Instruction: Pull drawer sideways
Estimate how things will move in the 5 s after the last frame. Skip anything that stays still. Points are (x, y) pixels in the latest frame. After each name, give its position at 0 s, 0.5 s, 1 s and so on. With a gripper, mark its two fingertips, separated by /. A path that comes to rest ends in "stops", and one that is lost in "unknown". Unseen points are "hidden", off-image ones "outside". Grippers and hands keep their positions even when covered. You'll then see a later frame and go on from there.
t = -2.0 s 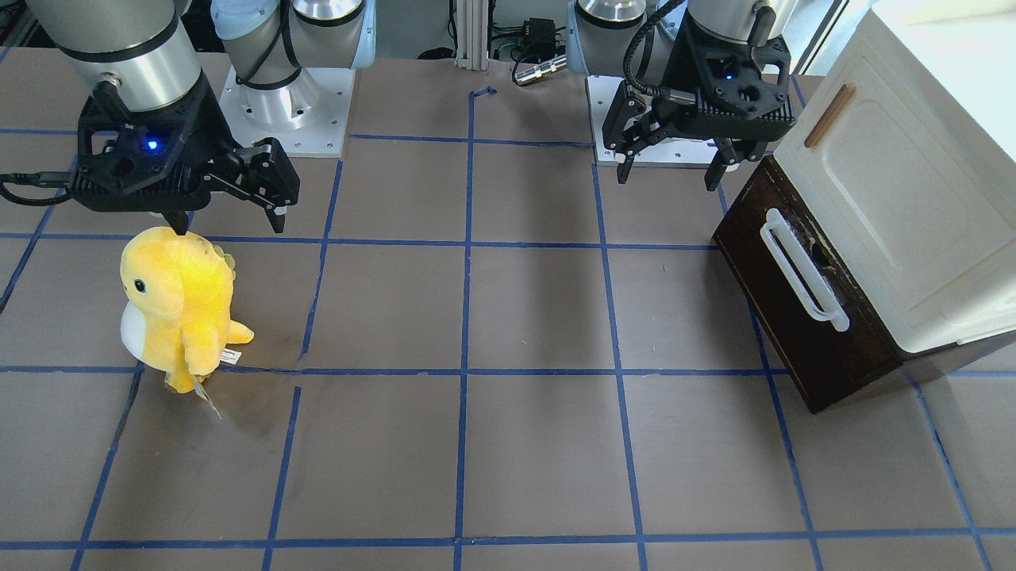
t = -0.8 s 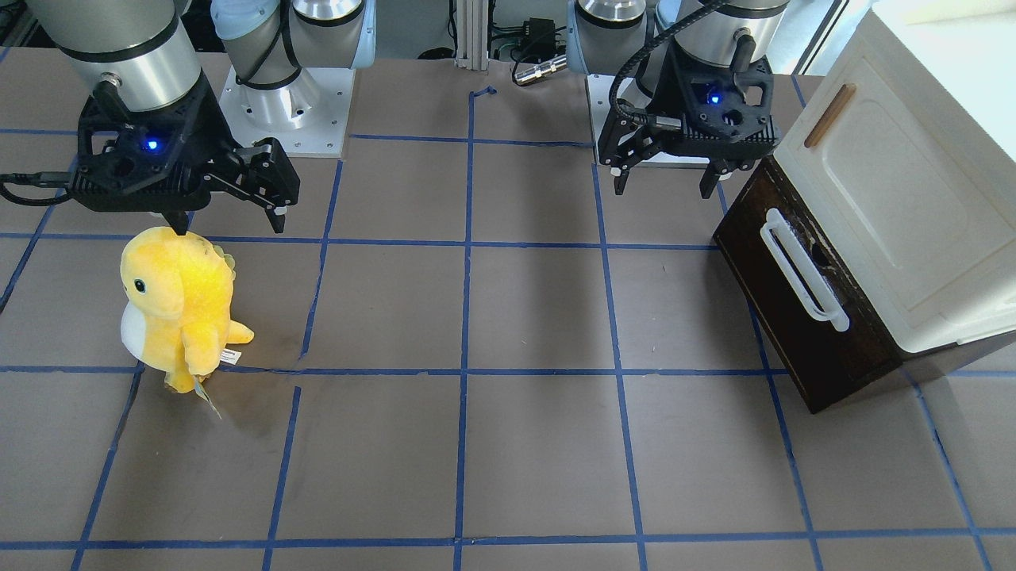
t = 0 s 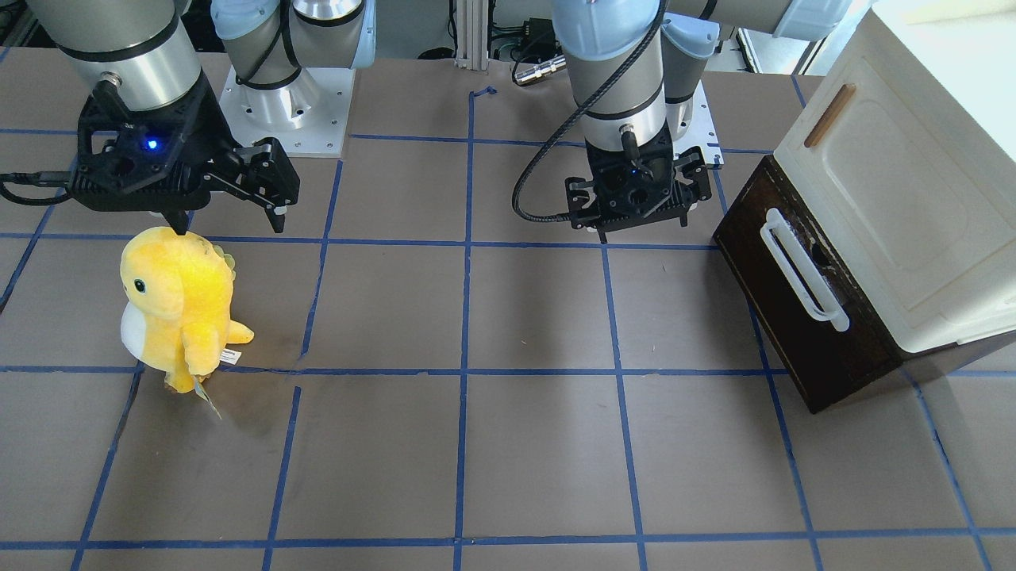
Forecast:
robot's left gripper: (679, 221)/(607, 237) (696, 224)/(639, 253) (759, 234)/(708, 266) (796, 249)/(746, 277) (806, 263)/(760, 289) (818, 267)/(773, 291) (823, 270)/(782, 291) (822, 272)/(789, 289) (820, 273)/(790, 288) stops

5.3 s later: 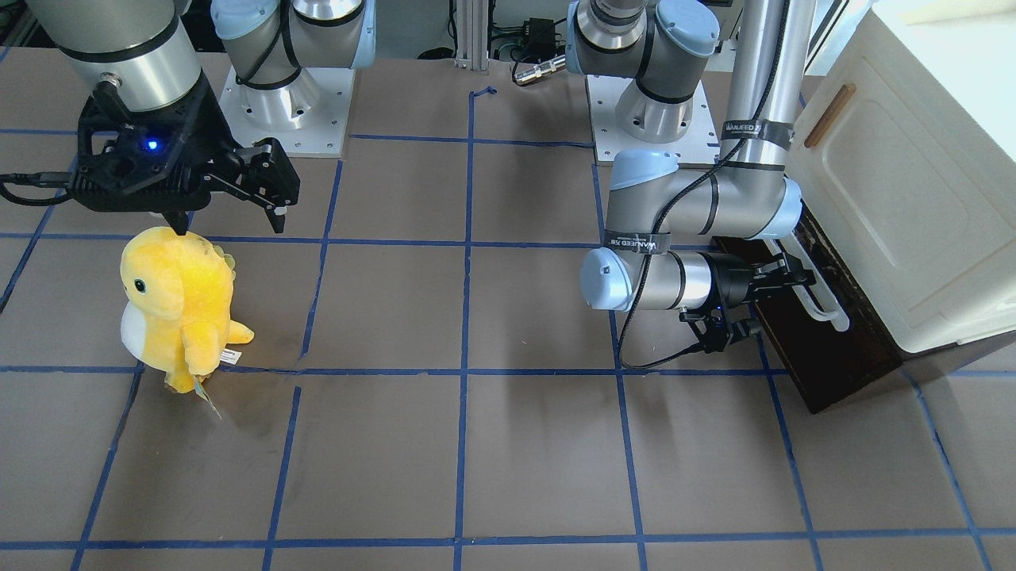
dark brown drawer with white handle: (849, 270) (849, 270) (849, 270) (849, 270) (849, 270) (848, 270) (842, 271) (833, 274) (824, 277) (814, 279) (804, 281)
robot's left gripper: (813, 276)/(794, 285) (814, 276)/(796, 285) (813, 276)/(796, 284) (810, 277)/(799, 283) (810, 277)/(799, 283) (810, 278)/(799, 284) (808, 280)/(797, 285) (794, 281)/(783, 286) (782, 285)/(771, 290) (765, 288)/(755, 293) (755, 289)/(744, 294)

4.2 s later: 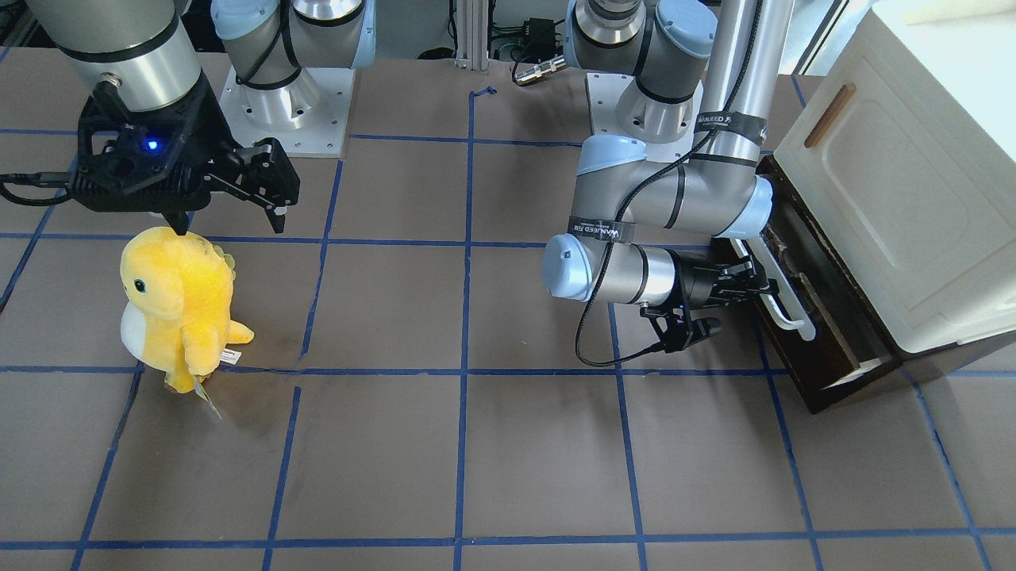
dark brown drawer with white handle: (821, 278) (811, 279) (800, 281) (793, 283) stops
robot's left gripper: (776, 286)/(766, 292) (759, 288)/(749, 294) (752, 289)/(742, 294) (745, 290)/(733, 296) (742, 287)/(723, 297) (710, 281)/(668, 298) (647, 269)/(593, 275) (629, 208)/(566, 205) (701, 175)/(630, 172) (717, 174)/(639, 171) (717, 176)/(640, 173)

